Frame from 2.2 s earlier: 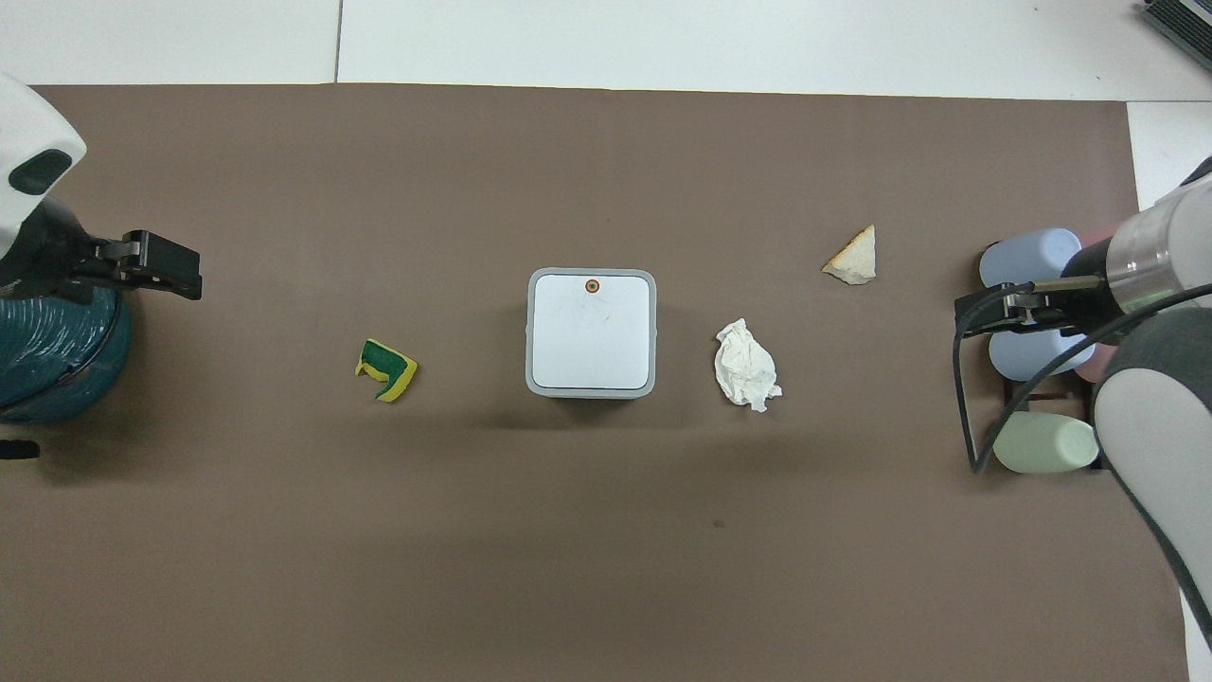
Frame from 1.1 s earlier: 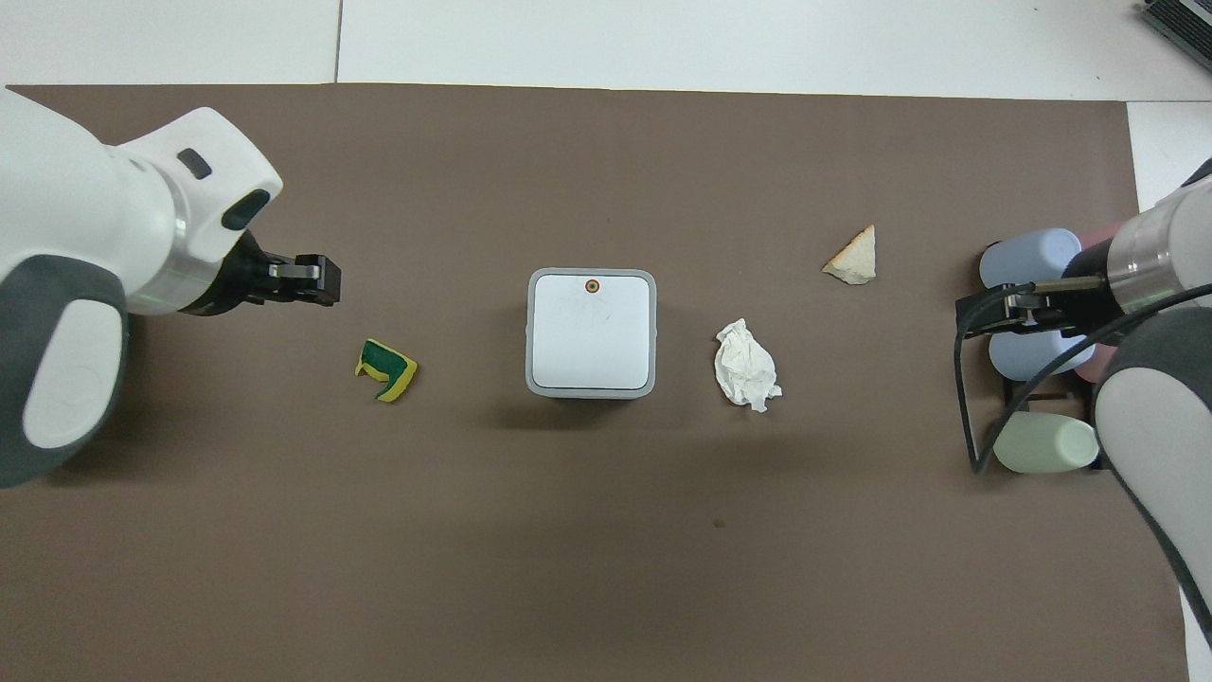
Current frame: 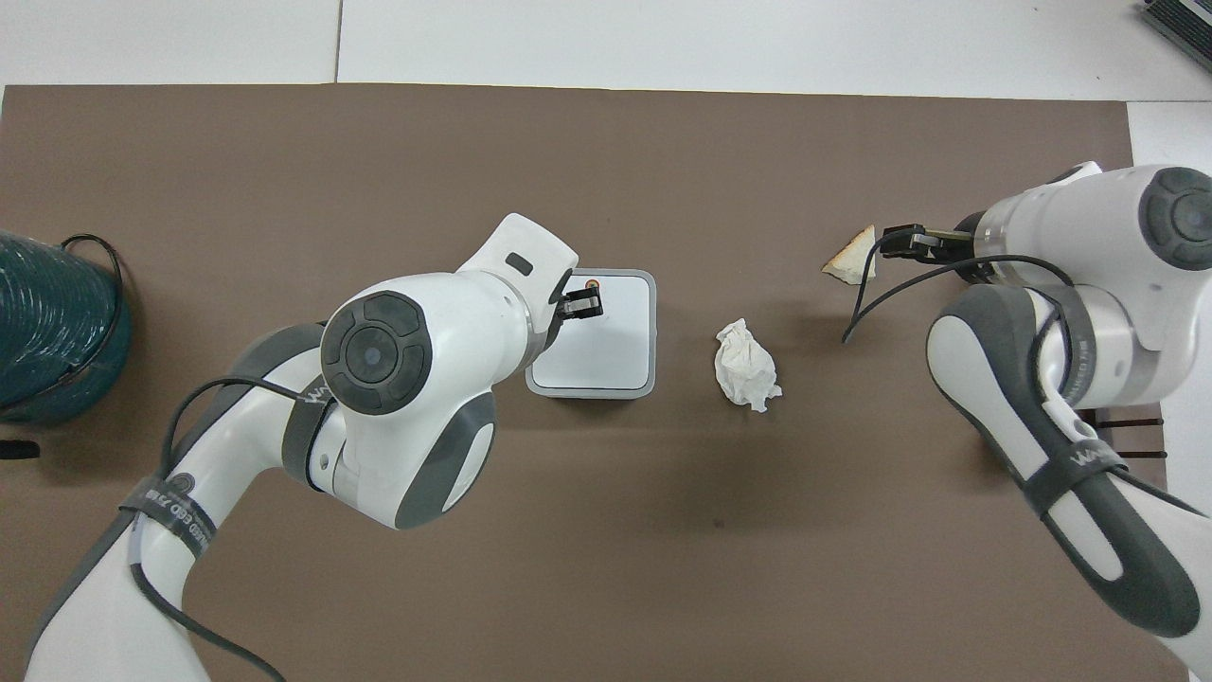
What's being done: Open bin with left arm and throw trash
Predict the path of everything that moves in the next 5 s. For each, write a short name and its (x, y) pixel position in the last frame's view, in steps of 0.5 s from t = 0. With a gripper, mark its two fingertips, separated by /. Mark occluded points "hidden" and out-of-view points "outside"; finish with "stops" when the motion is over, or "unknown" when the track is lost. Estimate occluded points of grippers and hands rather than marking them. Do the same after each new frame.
white bin lid: (591, 332) (591, 332) (591, 360) (591, 373) stops
green and yellow sponge: hidden hidden (386, 369) (386, 369) (386, 369) (386, 369) (385, 369) (389, 343) (396, 299) (535, 311) (593, 325)
triangular bread piece: (852, 258) (852, 258) (852, 258) (846, 261) (846, 251) (771, 247) (655, 278) (593, 305) (564, 318) (561, 322) hidden
robot's left gripper: (568, 299)/(566, 300) (591, 301)/(590, 301) (566, 286)/(559, 288) (459, 256)/(422, 266) (424, 315)/(354, 334) (400, 351)/(336, 370) (411, 358)/(352, 375) (411, 353)/(396, 356) (420, 300)/(417, 301) (541, 302)/(536, 303) (609, 310)/(568, 317)
robot's right gripper: (958, 261)/(888, 247) (913, 244)/(853, 230) (884, 233)/(846, 224) (848, 226)/(842, 225) (850, 219)/(844, 218) (793, 198)/(787, 195) (669, 233)/(662, 230) (627, 270)/(606, 262) (667, 272)/(599, 244) (755, 288)/(686, 268) (802, 328)/(735, 328)

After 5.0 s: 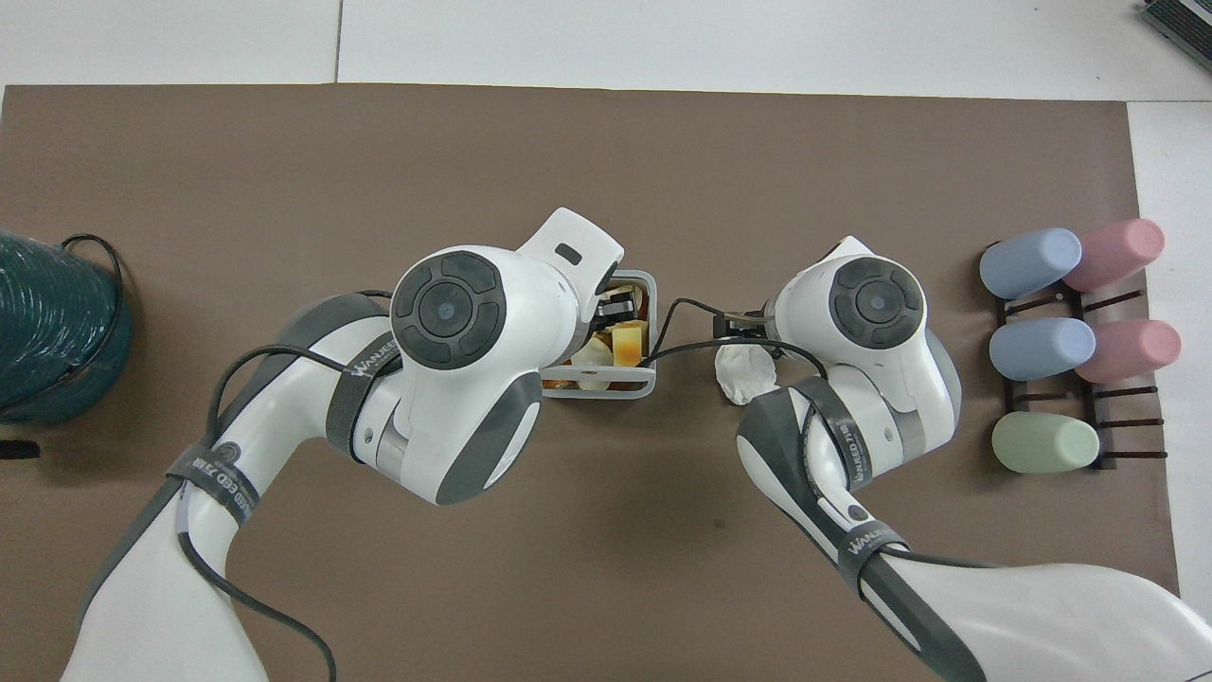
crumpled white tissue: (746, 366) (750, 363) (749, 345) (706, 305) (635, 299) (587, 320) (573, 325) stops
robot's left gripper: (610, 309)/(568, 317) (611, 287)/(532, 304) (428, 246)/(341, 257) (228, 278)/(128, 262) (179, 319)/(80, 301) (189, 297)/(90, 276) (193, 286)/(93, 265) (213, 278)/(116, 261) stops
robot's right gripper: (802, 328)/(735, 329) (791, 343)/(731, 344) (759, 331)/(749, 331) (704, 279)/(701, 278) (645, 253)/(643, 252) (592, 295)/(589, 294) (591, 320)/(557, 310) (617, 311)/(547, 287) (647, 294)/(577, 266) (751, 282)/(677, 251) (919, 288)/(834, 264)

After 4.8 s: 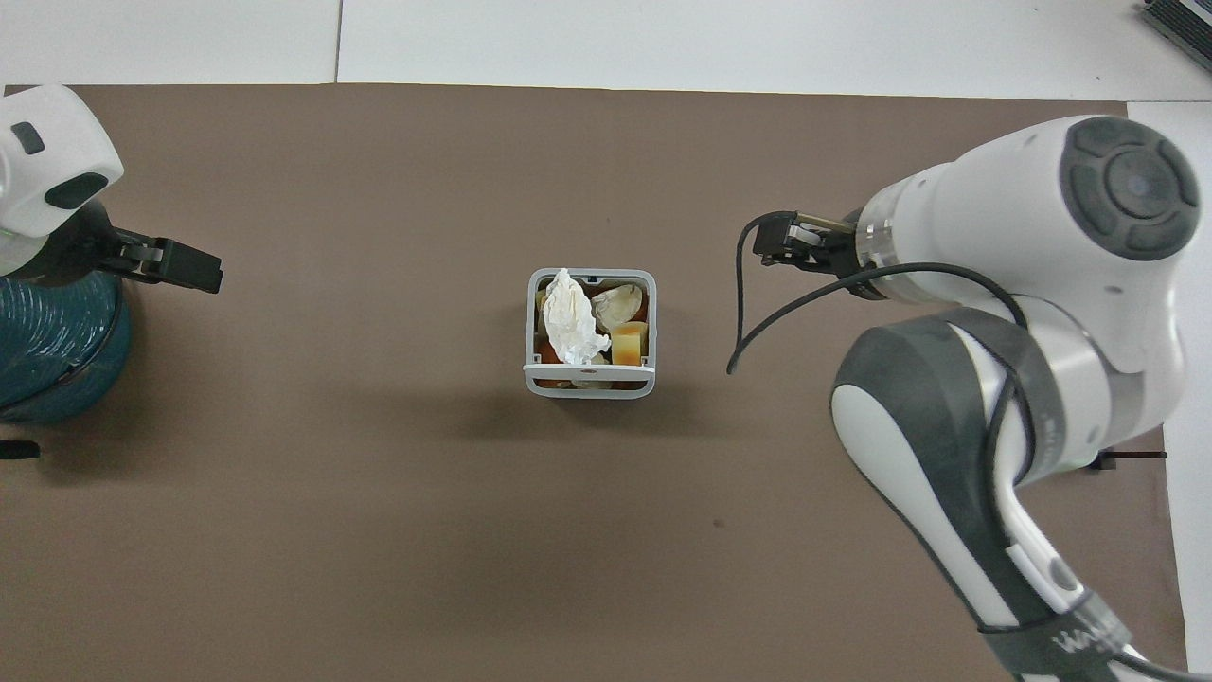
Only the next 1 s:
robot's right gripper: (862, 284)/(780, 258) (1002, 288)/(914, 268) (1034, 310)/(940, 297)

